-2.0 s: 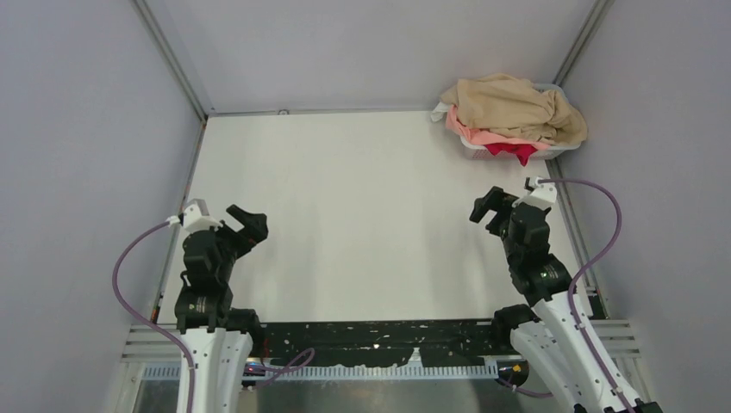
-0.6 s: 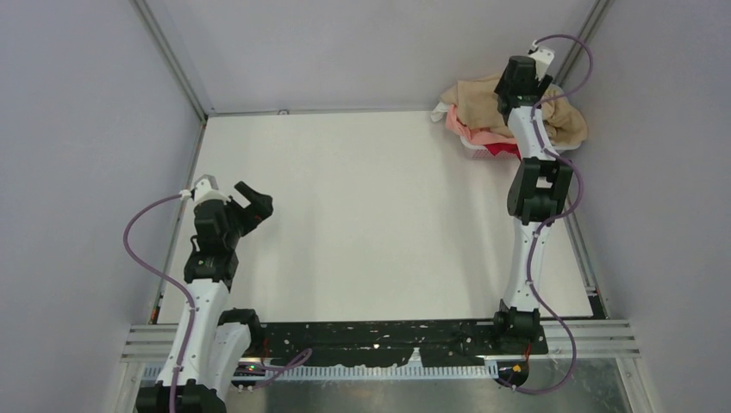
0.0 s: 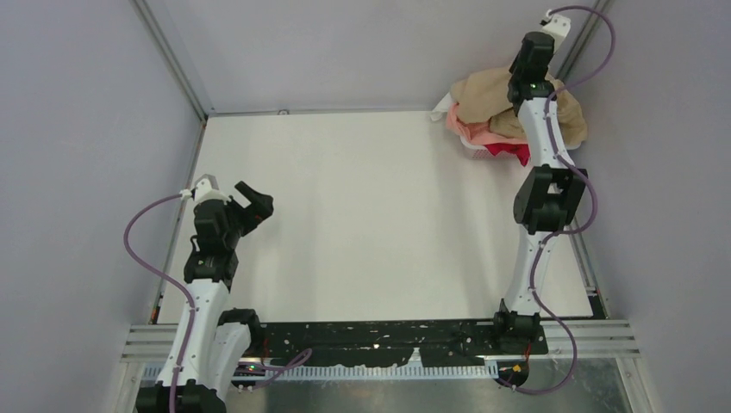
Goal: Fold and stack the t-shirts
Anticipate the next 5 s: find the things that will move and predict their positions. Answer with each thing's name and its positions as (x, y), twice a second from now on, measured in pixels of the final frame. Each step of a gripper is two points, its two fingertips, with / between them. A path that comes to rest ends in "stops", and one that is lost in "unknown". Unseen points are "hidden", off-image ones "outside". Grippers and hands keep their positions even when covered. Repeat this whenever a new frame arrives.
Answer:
tan t-shirt: (516, 104) (457, 48) (354, 216) (370, 248) stops
robot's left gripper: (244, 215)/(269, 197) (244, 213)/(269, 196) (239, 223)/(264, 205) (254, 235)/(278, 216) (282, 239)/(306, 224) (297, 247)/(310, 240) (306, 243)/(307, 243) (302, 240)/(303, 239) stops
robot's right gripper: (525, 58)/(527, 58) outside (399, 130)/(401, 130) (420, 190)/(452, 188) (375, 227)/(405, 214) (378, 235)/(410, 226) (372, 239)/(404, 229) (369, 235)/(399, 227) (387, 233)/(402, 230) (382, 237)/(396, 235) (391, 238)/(396, 237)

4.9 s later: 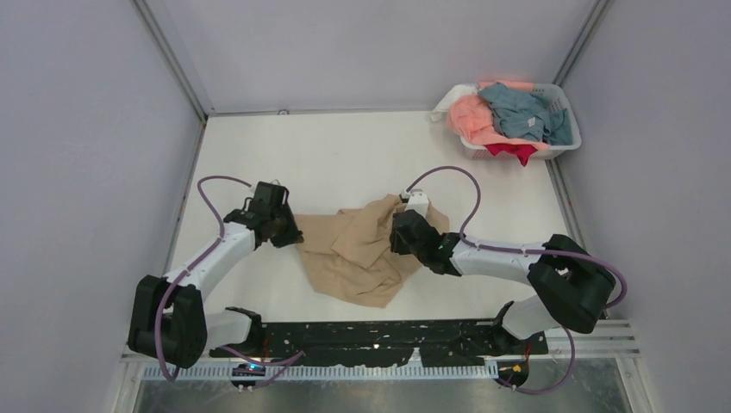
tan t-shirt: (370, 248) (369, 235) (368, 222) (368, 198) (373, 156) (386, 215) (387, 224) stops
robot's left gripper: (300, 239)/(301, 238) (294, 237)/(295, 236) (279, 218)/(280, 217) (274, 155)/(275, 154) (249, 116)/(251, 116) (257, 249)/(286, 231) (267, 281)/(292, 265) (293, 266)/(294, 266) (295, 261)/(295, 260) (291, 260)/(291, 260) (288, 260)/(289, 260)
robot's right gripper: (391, 238)/(399, 237) (400, 235)/(401, 235) (453, 232)/(454, 233) (481, 174)/(482, 175) (492, 123)/(494, 123) (467, 223)/(502, 228) (479, 239)/(510, 256) (469, 258)/(499, 275) (475, 266)/(502, 289) (472, 286)/(484, 296) (472, 289)/(480, 294)

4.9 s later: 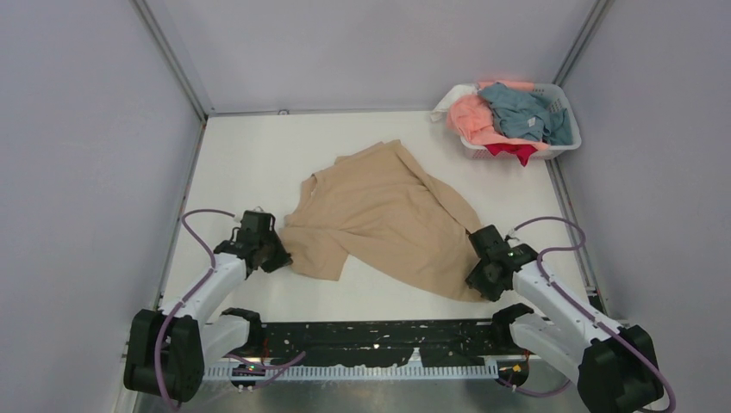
tan t-shirt: (387, 222) (384, 218) (385, 194) (375, 150) (366, 190) (361, 242) (361, 258) (361, 258) (361, 258) (364, 254) (366, 244)
robot's left gripper: (289, 260)/(289, 260) (285, 259)/(286, 259) (274, 184)/(275, 184) (194, 108)/(195, 108) (48, 145)/(50, 145) (212, 77)/(213, 76) (266, 139)/(296, 141) (256, 154)/(289, 146) (278, 212)/(306, 201) (292, 194)/(318, 181) (300, 180)/(324, 163)
robot's right gripper: (471, 288)/(482, 296) (471, 283)/(472, 284) (470, 193)/(471, 193) (532, 100)/(533, 100) (602, 114)/(603, 113) (511, 100)/(512, 100) (440, 161)/(465, 168) (420, 164)/(450, 168) (418, 205)/(446, 210) (420, 195)/(447, 203) (420, 185)/(446, 195)

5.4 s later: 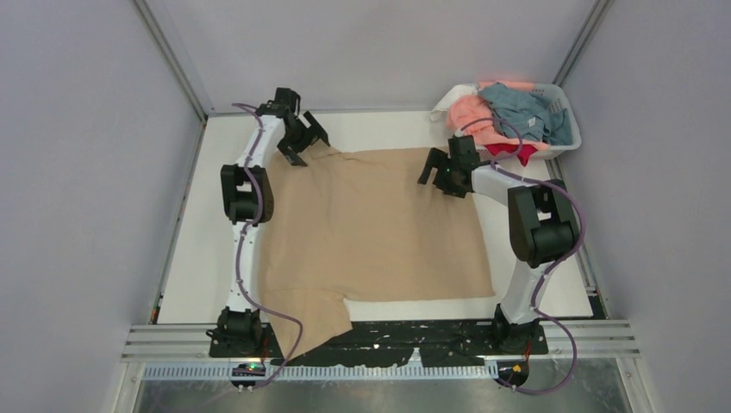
tan t-shirt: (364, 232) (360, 221) (355, 212) (355, 212) (355, 212) (355, 212) (355, 212) (355, 212) (355, 212) (356, 206) (357, 194)
robot's left gripper: (308, 163)/(329, 144) (310, 142)/(326, 122) (292, 132)/(318, 116) (270, 265)/(303, 253) (272, 313)/(296, 299) (281, 316)/(285, 313) (285, 314)/(286, 313) (286, 313)/(287, 312) (287, 305)/(288, 305) (292, 292)/(293, 292) (299, 243)/(300, 243)
robot's right gripper: (420, 182)/(445, 191) (418, 168)/(443, 178) (419, 163)/(448, 170) (450, 206)/(478, 218) (453, 220)/(483, 230) (455, 224)/(485, 234) (456, 254)/(487, 269) (461, 274)/(479, 287) (463, 270)/(476, 281) (467, 270)/(468, 271) (467, 232)/(468, 233)

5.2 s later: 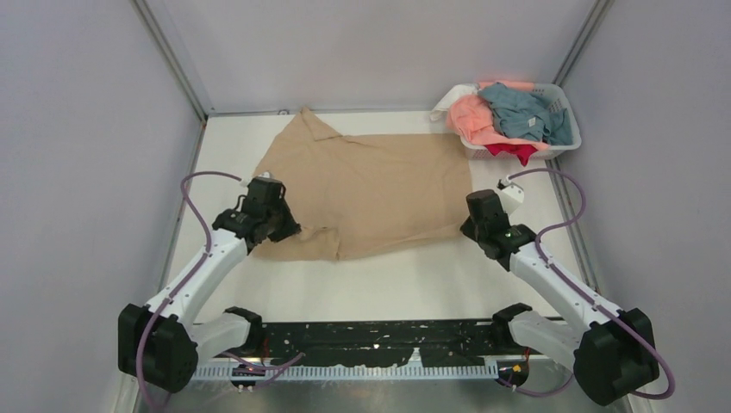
tan t-shirt: (358, 191) (359, 187) (361, 185) (362, 184) (362, 184) (362, 194) (361, 204) (361, 217) (360, 230) stops
robot's left gripper: (297, 229)/(298, 228) (291, 204)/(292, 203) (289, 183)/(290, 183) (283, 179)/(294, 174) (273, 189)/(299, 172) (299, 197)/(325, 183) (294, 221)/(321, 207) (296, 250)/(324, 238) (292, 268)/(320, 255) (288, 260)/(317, 248) (278, 196)/(308, 182)
robot's right gripper: (469, 223)/(470, 224) (468, 203)/(469, 203) (468, 199)/(469, 199) (466, 191)/(475, 197) (460, 184)/(486, 202) (435, 210)/(461, 221) (434, 222)/(461, 232) (440, 258)/(468, 267) (443, 279)/(473, 290) (428, 241)/(456, 251) (431, 250)/(458, 261)

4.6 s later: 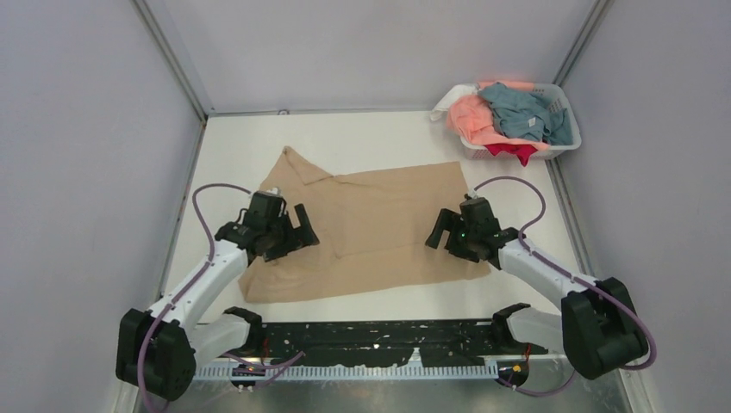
robot's left gripper: (287, 252)/(317, 240) (278, 190)/(307, 175) (292, 144)/(316, 129) (294, 156)/(314, 138) (298, 151)/(314, 135) (306, 145)/(310, 141) (309, 146)/(310, 146) (306, 149)/(307, 148) (295, 168)/(295, 168) stops
robot's right gripper: (427, 243)/(454, 252) (433, 253)/(460, 264) (433, 232)/(461, 240) (435, 221)/(463, 230) (436, 219)/(464, 228) (437, 218)/(465, 228) (444, 213)/(472, 224) (449, 176)/(480, 187) (451, 159)/(479, 165) (445, 165)/(472, 170) (444, 170)/(470, 175)

